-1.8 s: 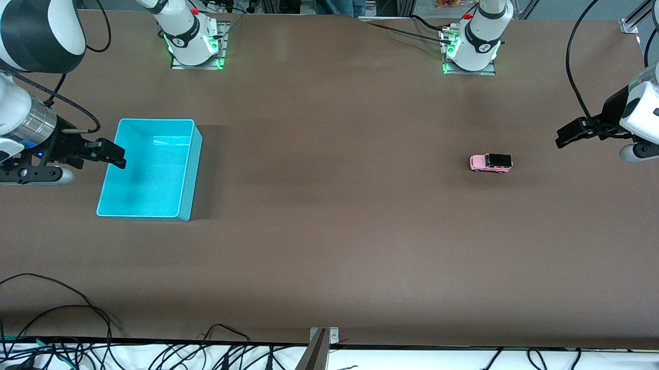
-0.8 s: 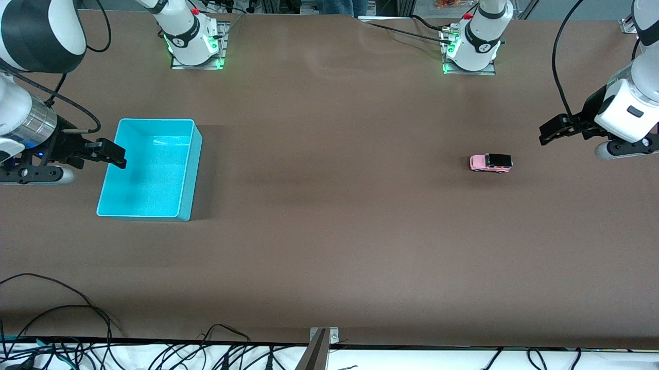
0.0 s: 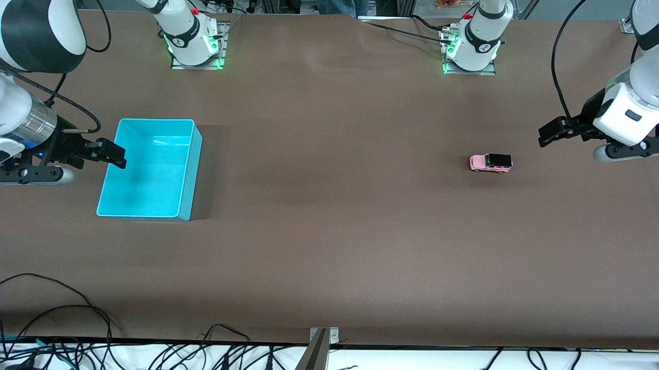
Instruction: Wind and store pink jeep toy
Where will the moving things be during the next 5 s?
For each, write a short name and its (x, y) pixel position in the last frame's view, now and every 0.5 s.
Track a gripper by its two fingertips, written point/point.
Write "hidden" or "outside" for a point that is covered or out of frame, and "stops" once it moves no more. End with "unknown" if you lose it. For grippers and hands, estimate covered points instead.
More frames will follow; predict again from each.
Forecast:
robot's left gripper: (542, 142)/(581, 136) (535, 153)/(573, 149) (571, 158)/(608, 150) (586, 139)/(625, 130) (562, 128)/(605, 121) (558, 130)/(598, 123) (556, 126)/(594, 118) (538, 123)/(577, 117) (518, 117)/(558, 115) (510, 112)/(552, 111) (520, 114)/(561, 111)

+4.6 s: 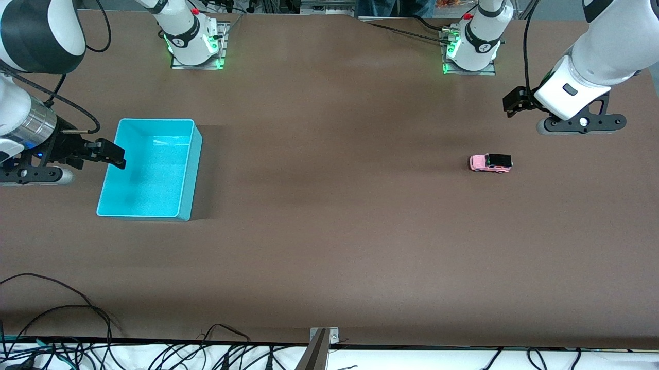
robot's left gripper: (511, 112)/(553, 111) (522, 114)/(564, 111) (522, 114)/(564, 111) (522, 114)/(564, 111) (519, 114)/(561, 111) (555, 119)/(594, 116) (555, 119)/(594, 118) (561, 121)/(600, 125) (552, 121)/(591, 124) (548, 125)/(586, 128) (548, 136)/(587, 138)

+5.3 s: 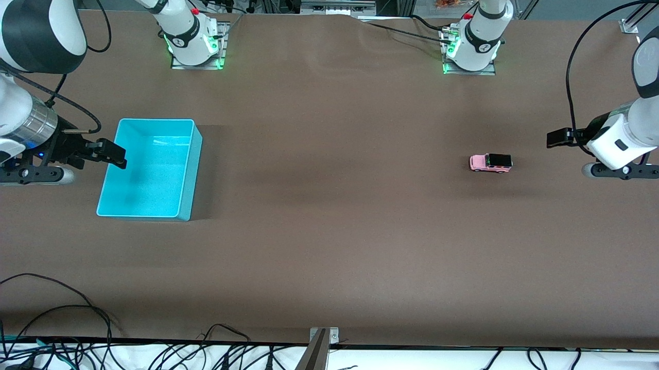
robot's left gripper: (550, 143)/(587, 144) (531, 160)/(564, 161) (506, 159)/(535, 160) (492, 148)/(519, 154) (491, 141)/(511, 159) (495, 146)/(509, 169) (498, 151)/(510, 174) (495, 154)/(504, 178) (497, 162)/(501, 175) (496, 166)/(499, 179) (491, 165)/(492, 178)

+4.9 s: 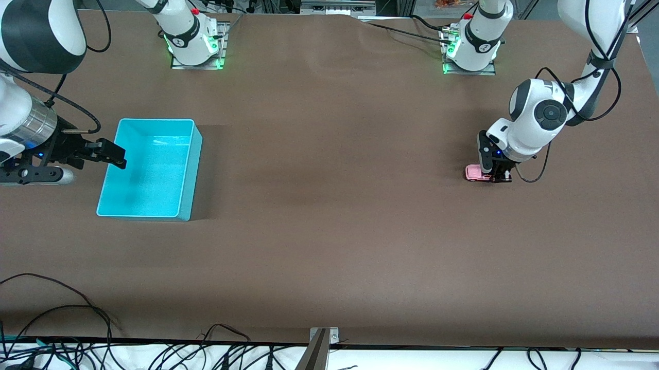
pink toy jeep: (486, 173) (486, 172) (500, 173) (516, 171) (531, 170) (544, 169) (544, 169) (535, 169) (510, 169) (462, 171) (391, 173)
robot's left gripper: (491, 166)/(493, 179) (490, 165)/(492, 178) (505, 165)/(508, 177) (522, 164)/(526, 177) (542, 162)/(546, 174) (550, 161)/(553, 173) (550, 161)/(554, 174) (542, 153)/(547, 176) (542, 153)/(547, 176) (549, 158)/(556, 182) (569, 154)/(580, 179)

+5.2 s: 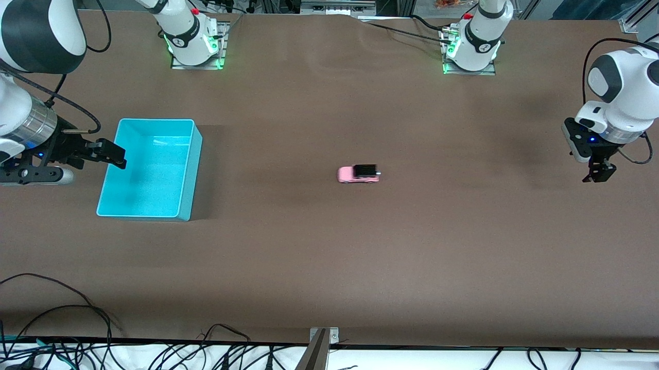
pink toy jeep: (359, 174) (299, 175) (239, 176) (215, 177) (215, 177) (215, 177) (215, 177) (215, 177) (220, 177) (210, 176) (167, 173)
robot's left gripper: (575, 156)/(587, 181) (602, 167)/(617, 195) (625, 173)/(648, 201) (623, 151)/(656, 178) (619, 118)/outside (613, 99)/outside (569, 81)/(617, 84) (559, 88)/(602, 83) (569, 105)/(610, 98) (567, 103)/(608, 98) (562, 103)/(604, 98)
robot's right gripper: (85, 165)/(123, 165) (85, 165)/(123, 165) (85, 165)/(123, 165) (92, 166)/(132, 163) (139, 181)/(168, 157) (183, 190)/(193, 161) (210, 188)/(214, 161) (215, 184)/(220, 162) (223, 180)/(225, 167) (217, 185)/(219, 170) (162, 183)/(164, 165)

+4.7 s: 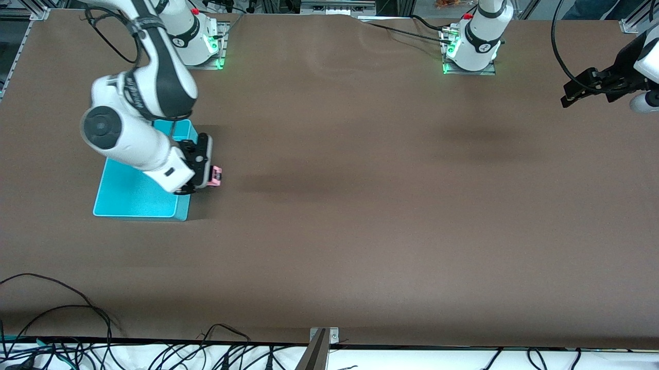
pink toy jeep: (202, 176) (142, 171) (142, 161) (153, 157) stops
robot's right gripper: (200, 183)/(202, 167) (141, 179)/(142, 162) (144, 168)/(145, 153) (153, 162)/(155, 148) (154, 168)/(157, 143) (137, 185)/(144, 157) (116, 188)/(138, 161) (103, 177)/(137, 166) (86, 162)/(124, 157) (86, 159)/(124, 154) (82, 156)/(120, 150)

